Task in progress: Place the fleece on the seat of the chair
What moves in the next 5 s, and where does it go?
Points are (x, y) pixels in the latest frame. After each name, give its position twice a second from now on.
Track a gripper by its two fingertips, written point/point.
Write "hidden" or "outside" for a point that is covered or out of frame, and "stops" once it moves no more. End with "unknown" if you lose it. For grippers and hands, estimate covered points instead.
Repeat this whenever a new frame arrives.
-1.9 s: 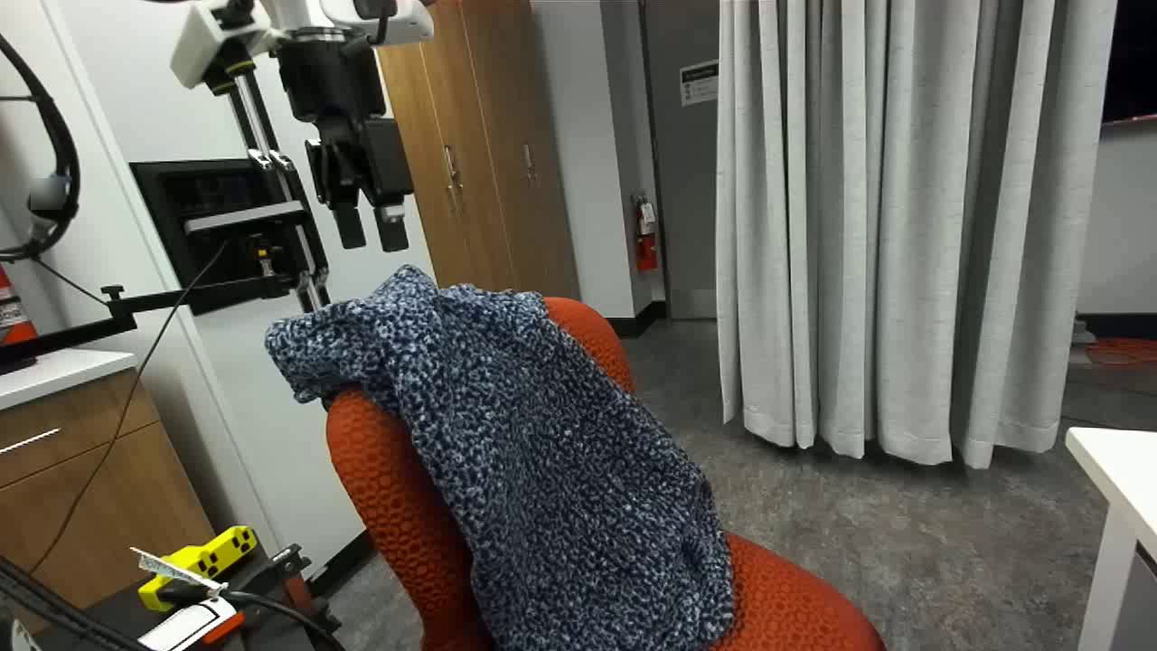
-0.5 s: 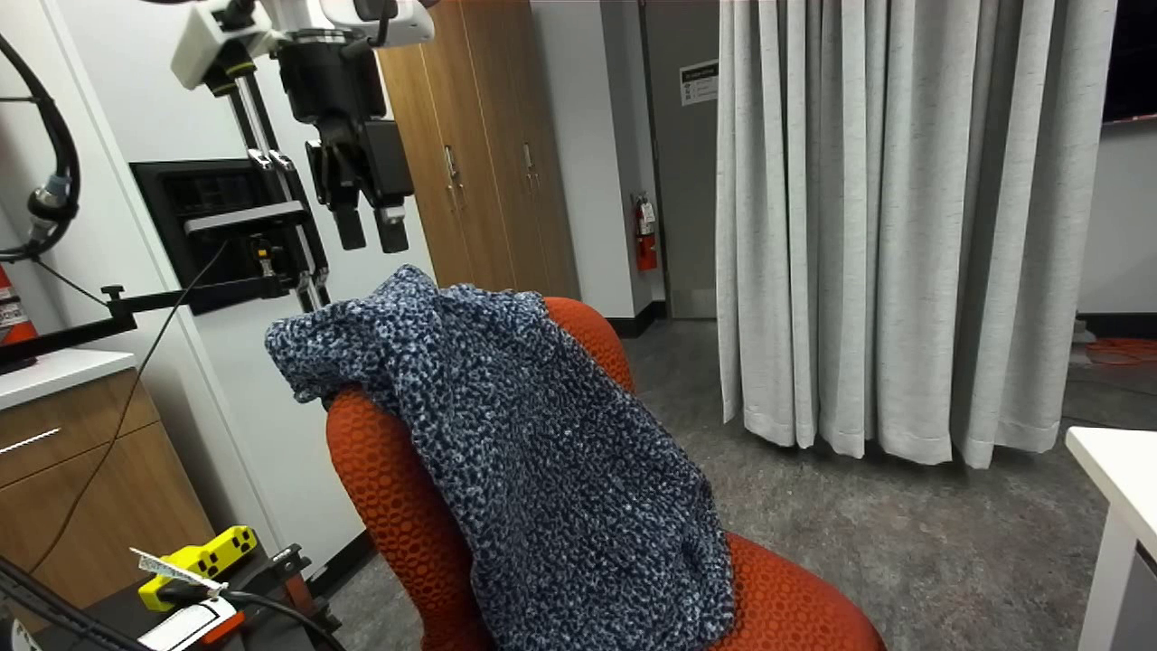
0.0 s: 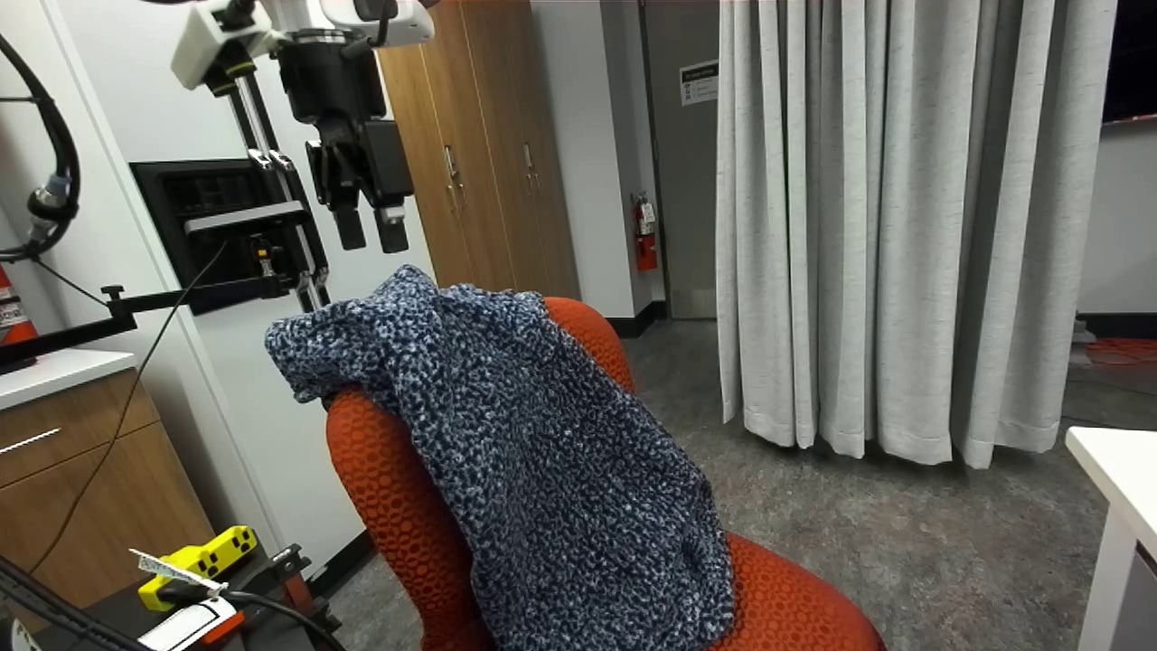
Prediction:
gripper: (397, 253)/(359, 251) (401, 252)/(360, 253) (431, 239)/(376, 246) (440, 243)/(378, 248) (439, 246)/(377, 250) (442, 245)/(375, 252) (436, 246)/(366, 245) (319, 182)/(247, 180) (301, 179)/(230, 176) (307, 217)/(238, 214) (317, 273)/(249, 271)

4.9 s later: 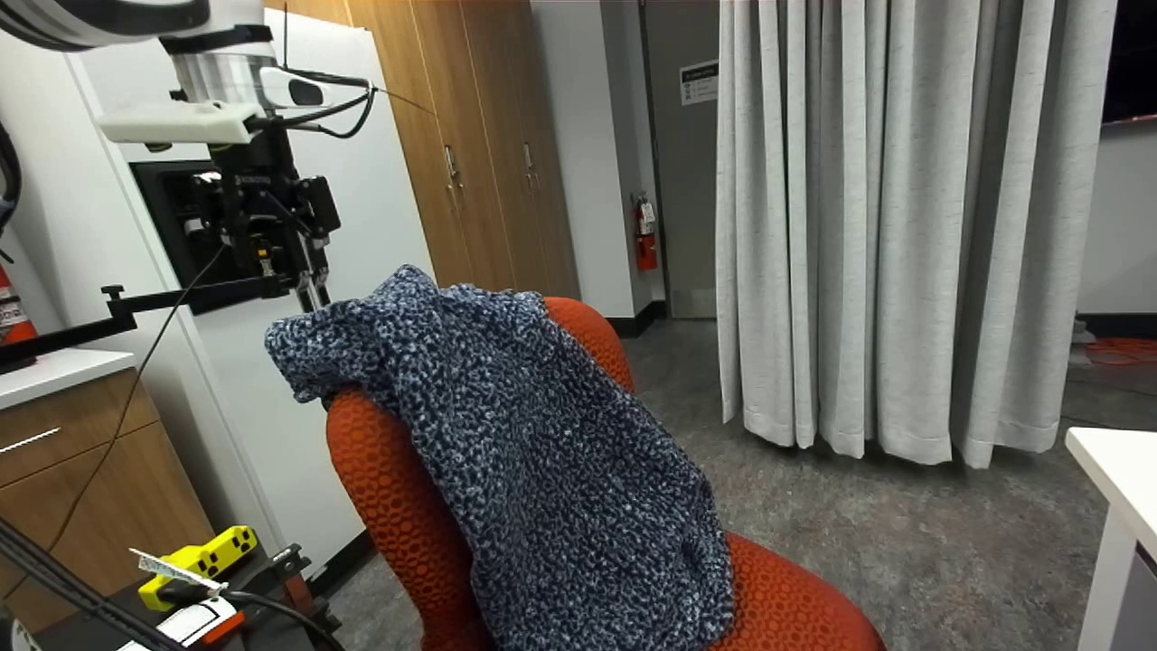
blue speckled fleece: (532, 463) (532, 463) (532, 463) (532, 463) (533, 463) (533, 448) (558, 401) (580, 374) (579, 424) (592, 517) (605, 577)
gripper: (319, 268)/(252, 266) (297, 295)/(226, 297) (327, 310)/(258, 323) (334, 333)/(282, 343) (333, 336)/(320, 339) (367, 230)/(363, 231) (438, 27)/(435, 31) (504, 43)/(500, 46) (517, 168)/(514, 170) (533, 221)/(522, 225) (539, 225)/(491, 241)

